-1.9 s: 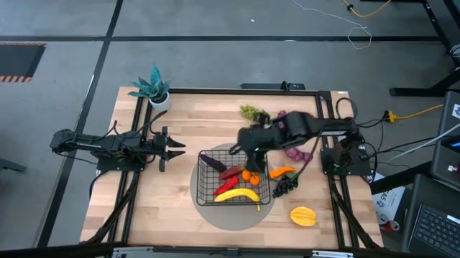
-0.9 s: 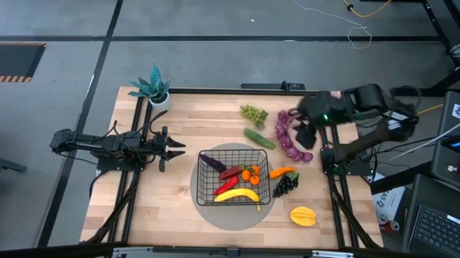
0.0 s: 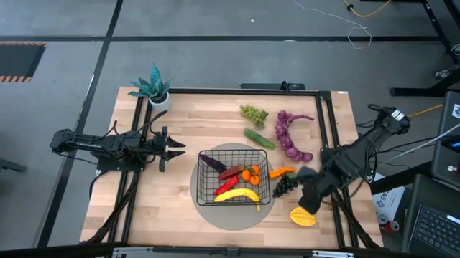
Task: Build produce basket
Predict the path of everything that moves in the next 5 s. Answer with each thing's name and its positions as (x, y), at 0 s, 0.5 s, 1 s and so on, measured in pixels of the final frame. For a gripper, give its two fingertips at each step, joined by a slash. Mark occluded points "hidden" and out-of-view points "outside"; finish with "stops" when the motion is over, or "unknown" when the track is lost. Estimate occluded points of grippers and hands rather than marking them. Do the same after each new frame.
yellow starfruit: (303, 216) (303, 216) (303, 216) (303, 216) (304, 216) (307, 214) (290, 183) (273, 155) (255, 151) (233, 164) (219, 174)
robot's right gripper: (308, 203)/(313, 196) (308, 222)/(312, 215) (305, 221)/(309, 213) (305, 220)/(309, 213) (306, 219)/(308, 215) (317, 217)/(318, 216) (305, 190)/(305, 189) (274, 152)/(274, 151) (262, 157)/(262, 157) (235, 167)/(235, 167) (226, 173)/(226, 173)

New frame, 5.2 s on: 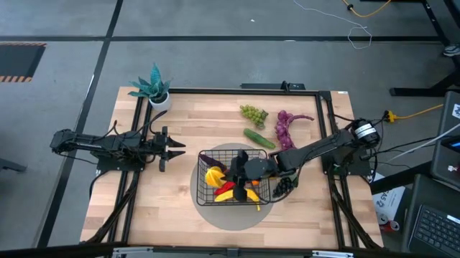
robot's right gripper: (221, 178)/(221, 177) (217, 180)/(218, 178) (216, 180)/(216, 175) (215, 172)/(216, 163) (246, 148)/(248, 139) (283, 151)/(288, 143) (299, 162)/(302, 153) (297, 172)/(299, 162) (293, 169)/(297, 159) (291, 166)/(295, 157) (285, 174)/(289, 166)

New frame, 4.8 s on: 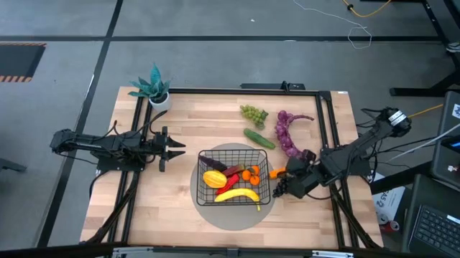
orange carrot: (282, 172) (282, 172) (282, 172) (282, 172) (282, 172) (282, 172) (281, 167) (279, 163) (271, 143) (256, 150) (246, 157)
black grape bunch: (286, 185) (286, 186) (289, 198) stops
robot's right gripper: (289, 177)/(292, 169) (285, 176)/(289, 168) (289, 194)/(291, 187) (281, 178)/(283, 170) (286, 174)/(288, 166) (287, 175)/(290, 167) (287, 172)/(289, 168) (286, 171)/(286, 170) (275, 147)/(276, 146) (257, 154)/(258, 152) (252, 162)/(252, 159)

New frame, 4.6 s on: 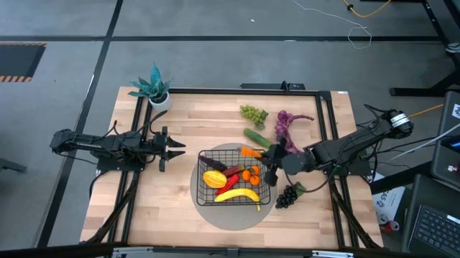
orange carrot: (252, 153) (244, 159) (236, 164) (230, 170) (231, 175) stops
robot's right gripper: (255, 157)/(256, 156) (250, 164)/(251, 161) (244, 165)/(244, 161) (240, 168)/(241, 159) (243, 158)/(245, 147) (256, 132)/(261, 121) (265, 118)/(272, 110) (262, 120)/(269, 115) (257, 131)/(263, 125) (257, 138)/(261, 132) (258, 136)/(262, 129)

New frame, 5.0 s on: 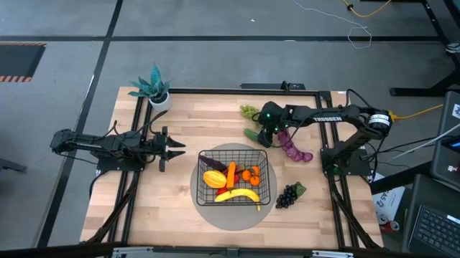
green cucumber: (259, 139) (259, 139) (259, 140) (260, 140) (267, 149) (267, 150) (266, 150) (266, 148) (261, 139) (254, 127) (239, 130)
robot's right gripper: (258, 136)/(262, 129) (260, 138)/(261, 129) (266, 143)/(266, 135) (270, 139)/(271, 130) (270, 138)/(270, 129) (273, 148)/(270, 140) (273, 152)/(271, 144) (274, 151)/(273, 142) (274, 146)/(275, 141) (263, 132)/(265, 127) (248, 131)/(249, 126)

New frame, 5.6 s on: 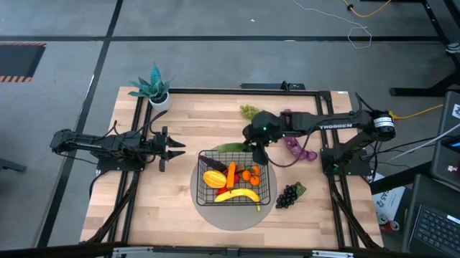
green cucumber: (234, 148) (234, 158) (233, 158) (233, 156) (234, 157) (235, 160) (237, 164) stops
robot's right gripper: (243, 151)/(243, 146) (242, 159)/(242, 153) (242, 162)/(242, 157) (242, 162)/(244, 156) (244, 162)/(244, 156) (246, 164)/(248, 157) (245, 166)/(248, 156) (250, 161)/(253, 151) (276, 154)/(279, 144) (286, 156)/(288, 146) (290, 172)/(292, 161)

